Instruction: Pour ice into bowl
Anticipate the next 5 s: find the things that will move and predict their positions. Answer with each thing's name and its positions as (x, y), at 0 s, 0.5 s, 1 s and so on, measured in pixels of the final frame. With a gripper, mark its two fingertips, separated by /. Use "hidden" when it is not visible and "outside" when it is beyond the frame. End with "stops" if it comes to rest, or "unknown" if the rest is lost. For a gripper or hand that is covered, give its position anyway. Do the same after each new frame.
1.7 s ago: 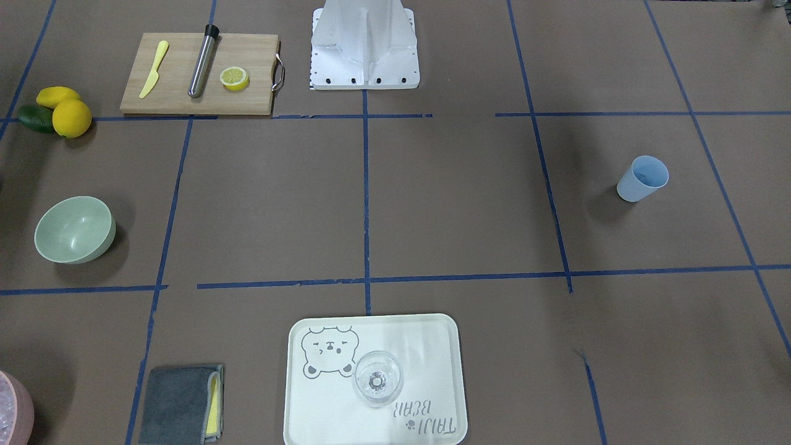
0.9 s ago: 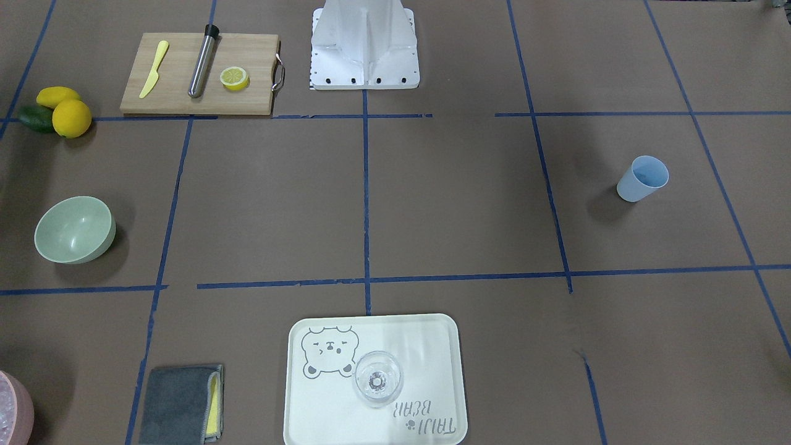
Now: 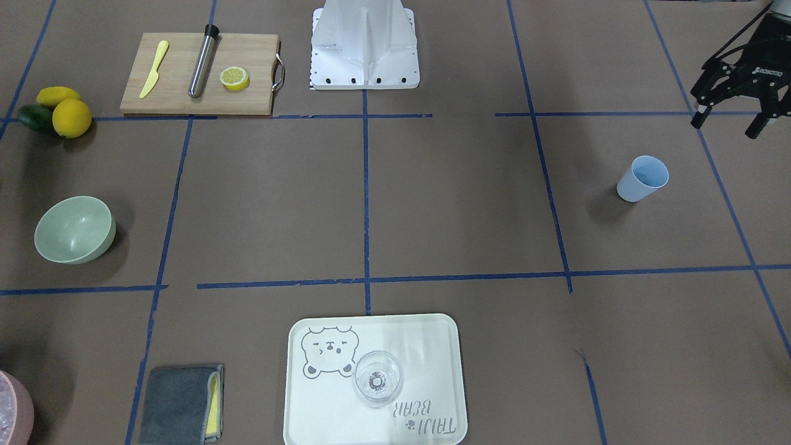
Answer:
pale green bowl: (75, 230) (75, 230) (75, 230) (75, 230) (79, 227) (95, 212) (141, 201) (222, 193) (320, 181) (379, 181) (423, 185)
robot's left gripper: (749, 135)/(698, 126) (723, 120)/(677, 111) (712, 120)/(667, 113) (709, 121)/(664, 114) (708, 121)/(663, 114) (703, 123)/(658, 116) (661, 128)/(621, 126) (666, 139)/(627, 140) (661, 159)/(622, 161) (654, 168)/(616, 170) (650, 175)/(613, 177)
robot's right gripper: outside (20, 224)/outside (56, 230)/(10, 230) (61, 231)/(18, 230) (53, 232)/(41, 232) (67, 216)/(64, 216) (97, 207)/(95, 207) (206, 193)/(204, 193) (299, 179)/(297, 178) (360, 186)/(358, 186) (387, 185)/(385, 185)

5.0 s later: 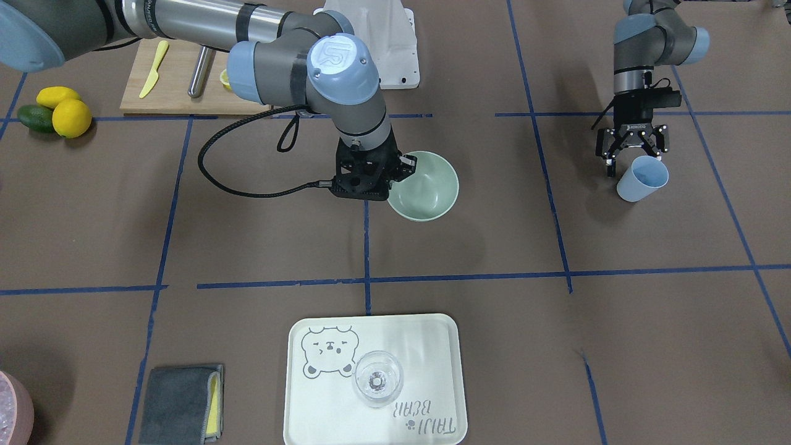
pale green bowl: (423, 185) (433, 185) (439, 183) (441, 181) (446, 176) (449, 177) (452, 180) stops
light blue cup: (643, 179) (646, 180) (646, 181) (643, 183) (645, 184) (638, 184) (627, 183) (617, 183) (605, 178) (590, 176) (564, 172)
ice cubes: hidden hidden hidden hidden (645, 187) (638, 186) (628, 186) (618, 185) (606, 182) (590, 179) (578, 178)
robot's left gripper: (650, 175)/(613, 177) (658, 177)/(621, 181) (661, 182)/(623, 185) (654, 188)/(616, 191) (663, 191)/(625, 194) (659, 196)/(629, 198) (660, 198)/(630, 197) (634, 199)/(604, 196) (618, 193)/(585, 188) (616, 190)/(579, 189) (580, 183)/(544, 188)
robot's right gripper: (387, 185)/(385, 185) (401, 185)/(399, 185) (405, 180)/(403, 180) (408, 181)/(406, 181) (413, 176)/(411, 176) (418, 178)/(416, 178) (431, 188)/(422, 188) (450, 176)/(410, 176) (401, 163)/(358, 163) (349, 171)/(306, 170) (335, 180)/(292, 178)

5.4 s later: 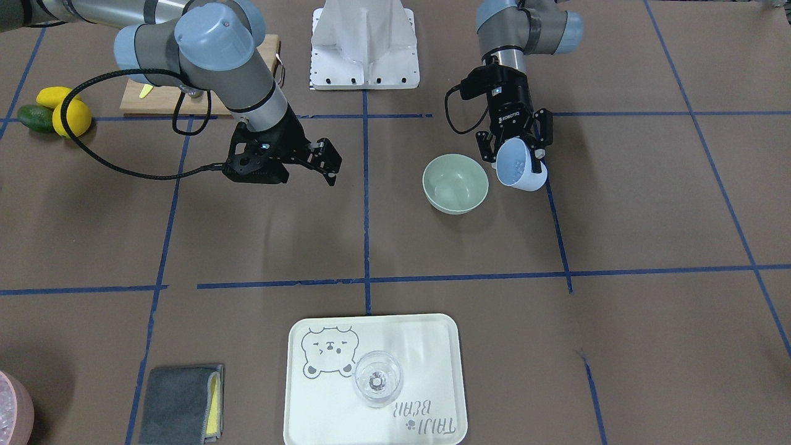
light blue cup: (520, 166) (512, 160) (504, 155) (502, 154) (503, 155) (504, 154) (506, 153) (512, 155) (551, 172) (614, 180) (664, 186)
ice cubes: hidden hidden hidden hidden (462, 169) (451, 190) stops
robot's left gripper: (538, 173)/(507, 182) (519, 162)/(500, 174) (499, 156)/(490, 167) (498, 159)/(497, 170) (495, 158)/(501, 170) (496, 158)/(502, 169) (495, 151)/(499, 164) (503, 161)/(503, 168) (546, 182)/(536, 181) (641, 201)/(612, 197) (683, 201)/(643, 195)
robot's right gripper: (331, 182)/(288, 180) (330, 184)/(287, 182) (328, 185)/(286, 183) (329, 185)/(286, 183) (329, 185)/(287, 182) (329, 184)/(287, 182) (332, 183)/(289, 181) (340, 180)/(297, 179) (366, 178)/(323, 178) (412, 178)/(368, 178) (446, 181)/(404, 181)

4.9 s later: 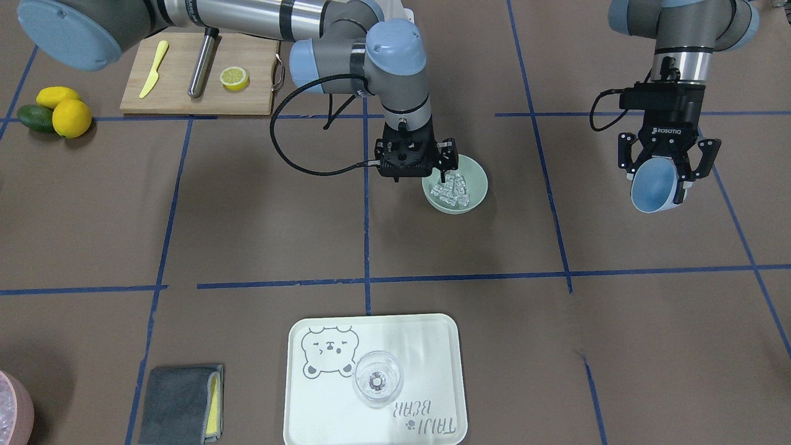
pale green bowl: (455, 184) (460, 183) (465, 182) (465, 179) (431, 169) (365, 176) (325, 182) (291, 184) (258, 183) (189, 187) (106, 192)
light blue cup: (659, 185) (676, 189) (693, 192) (705, 195) (682, 192) (664, 186) (656, 185) stops
ice cubes: (450, 190) (455, 190) (459, 189) (459, 188) (428, 178) (366, 186) (328, 192) (295, 193) (264, 192) (199, 194) (120, 198)
robot's left gripper: (676, 203)/(638, 196) (697, 203)/(658, 197) (706, 208)/(670, 203) (725, 210)/(690, 206) (698, 205)/(668, 202) (679, 196)/(651, 194) (678, 194)/(647, 192) (683, 190)/(643, 188) (678, 180)/(634, 174) (709, 182)/(659, 173) (755, 195)/(699, 185)
robot's right gripper: (440, 180)/(397, 180) (447, 187)/(411, 186) (433, 189)/(425, 188) (437, 183)/(435, 183) (394, 173)/(392, 173) (322, 181)/(319, 181) (289, 188)/(287, 188) (265, 191)/(263, 191) (233, 190)/(231, 190) (160, 187)/(158, 187) (78, 195)/(75, 195)

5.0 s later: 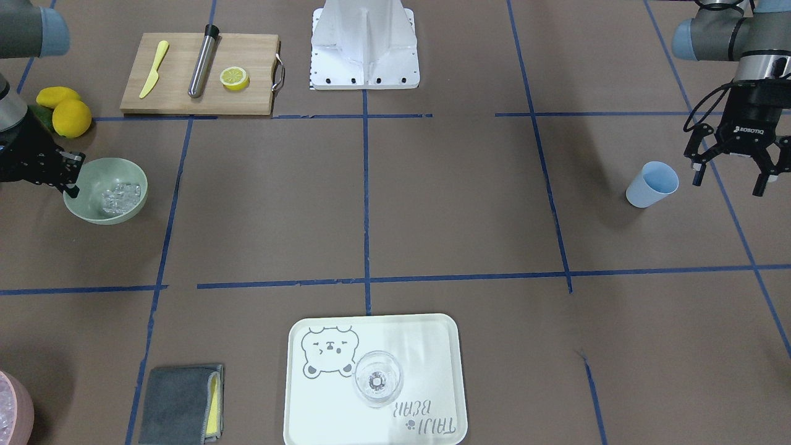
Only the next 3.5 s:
pale green bowl: (106, 192) (90, 199) (73, 206) stops
ice cubes: (120, 198) (104, 204) (88, 210) stops
robot's left gripper: (755, 195)/(699, 185) (763, 197)/(705, 189) (764, 198)/(707, 189) outside/(747, 190) outside/(784, 179) outside outside outside
robot's right gripper: (78, 195)/(75, 195) (43, 205)/(40, 205) outside outside outside outside stops

